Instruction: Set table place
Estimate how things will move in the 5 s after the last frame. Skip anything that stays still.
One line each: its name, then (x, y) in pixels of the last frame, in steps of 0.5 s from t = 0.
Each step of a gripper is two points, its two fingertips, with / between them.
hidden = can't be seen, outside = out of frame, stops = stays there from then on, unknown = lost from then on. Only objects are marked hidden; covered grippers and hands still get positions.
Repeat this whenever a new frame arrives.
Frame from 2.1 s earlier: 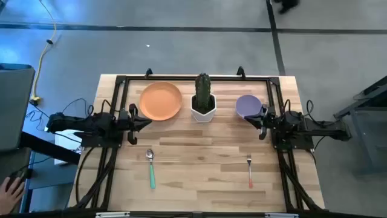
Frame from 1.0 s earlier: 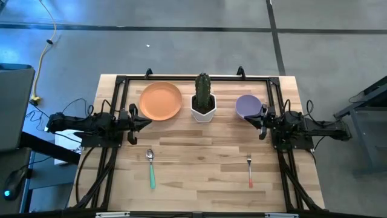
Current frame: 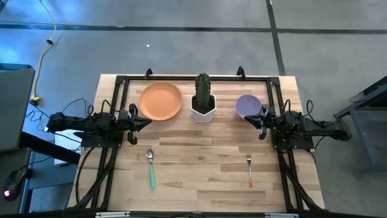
orange plate: (161, 101) (161, 101) (161, 101) (161, 101) (161, 101) (161, 101) (161, 101) (161, 101) (157, 101) (152, 101) (151, 95)
robot's left gripper: (152, 121)/(152, 121) (152, 120)/(152, 120) (151, 115)/(151, 115) (155, 115)/(155, 115) (163, 122)/(164, 123) (159, 111)/(163, 116) (160, 114)/(163, 122) (160, 116)/(162, 123) (161, 119)/(161, 120) (160, 119)/(160, 119) (161, 111)/(161, 111)
robot's right gripper: (244, 118)/(244, 117) (245, 115)/(245, 115) (246, 113)/(246, 113) (254, 101)/(254, 101) stops

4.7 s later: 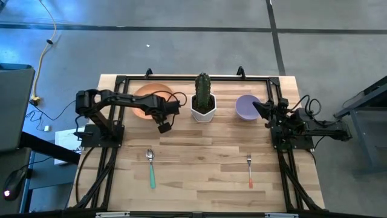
orange plate: (152, 101) (151, 91) (154, 117) (180, 140) (189, 148) (198, 155) (197, 158) stops
robot's left gripper: (161, 117)/(161, 117) (159, 113)/(159, 113) (161, 140)/(161, 140) (181, 162)/(181, 162) (194, 172)/(194, 172) (193, 179)/(193, 179) (191, 180)/(191, 180) (191, 182)/(191, 182) (191, 183)/(191, 183) (191, 180)/(189, 185) (190, 154)/(190, 163)
robot's right gripper: (253, 103)/(253, 103) (253, 102)/(253, 102) (253, 103)/(253, 103) (251, 105)/(251, 105) (249, 106)/(249, 106) (249, 107)/(249, 107) (248, 108)/(248, 108) (248, 108)/(248, 108) (248, 108)/(248, 108) (248, 109)/(248, 109) (251, 104)/(251, 104)

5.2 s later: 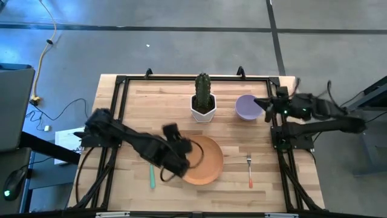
purple bowl: (249, 107) (249, 107) (249, 107) (248, 107) (248, 108) (247, 108) (245, 107) (242, 106) (234, 115) (213, 142) (202, 156)
robot's left gripper: (184, 137)/(187, 147) (166, 112)/(173, 119) (165, 111)/(172, 119) (165, 111)/(172, 118) (166, 110)/(172, 118) (166, 110)/(172, 118) (166, 110)/(172, 118) (166, 110)/(172, 119) (166, 111)/(172, 119) (166, 112)/(172, 120) (166, 113)/(172, 122)
robot's right gripper: (254, 100)/(254, 100) (262, 106)/(264, 104) (255, 105)/(260, 102) (253, 101)/(258, 98) (255, 103)/(260, 100) (254, 106)/(258, 104) (254, 105)/(254, 105) (250, 103)/(250, 103) (243, 104)/(243, 104) (218, 133)/(218, 133) (203, 146)/(203, 146)

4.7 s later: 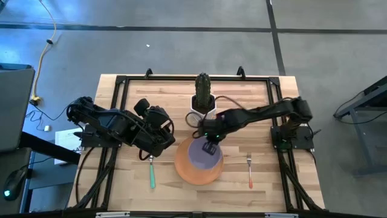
purple bowl: (204, 153) (200, 157) (198, 159) stops
robot's right gripper: (210, 141)/(210, 141) (203, 146)/(203, 146) (203, 146)/(203, 146) (205, 150)/(205, 150) (205, 150)/(205, 150) (204, 150)/(205, 147) (215, 138)/(218, 134) (246, 164)/(250, 162) (252, 176)/(256, 175) (248, 172)/(252, 172) (248, 170)/(250, 170)

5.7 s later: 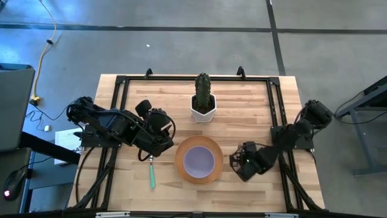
robot's left gripper: (166, 116)/(171, 125) (166, 116)/(171, 125) (166, 116)/(171, 125) (166, 116)/(171, 125) (166, 116)/(171, 125) (166, 116)/(171, 125) (166, 116)/(171, 125) (152, 133)/(159, 140) (145, 150)/(152, 155) (144, 152)/(151, 158) (144, 153)/(151, 158)
robot's right gripper: (240, 161)/(240, 161) (231, 152)/(231, 152) (230, 158)/(230, 158) (230, 160)/(230, 160) (230, 160)/(230, 160) (229, 160)/(231, 160) (234, 153)/(236, 153) (240, 136)/(243, 135) (241, 130)/(244, 130) (240, 128)/(243, 128) (242, 127)/(245, 126)

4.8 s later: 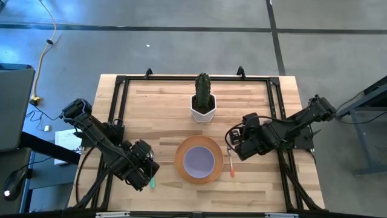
robot's left gripper: (144, 153)/(151, 158) (144, 154)/(152, 157) (146, 156)/(154, 159) (147, 157)/(154, 159) (146, 161)/(154, 162) (150, 161)/(157, 161) (150, 164)/(160, 165) (150, 173)/(160, 173) (149, 173)/(159, 173) (153, 172)/(154, 172) (152, 172)/(153, 172)
robot's right gripper: (242, 128)/(244, 127) (244, 123)/(247, 121) (246, 117)/(249, 116) (246, 117)/(249, 116) (246, 115)/(249, 114) (250, 106)/(252, 104) (255, 101)/(257, 100) stops

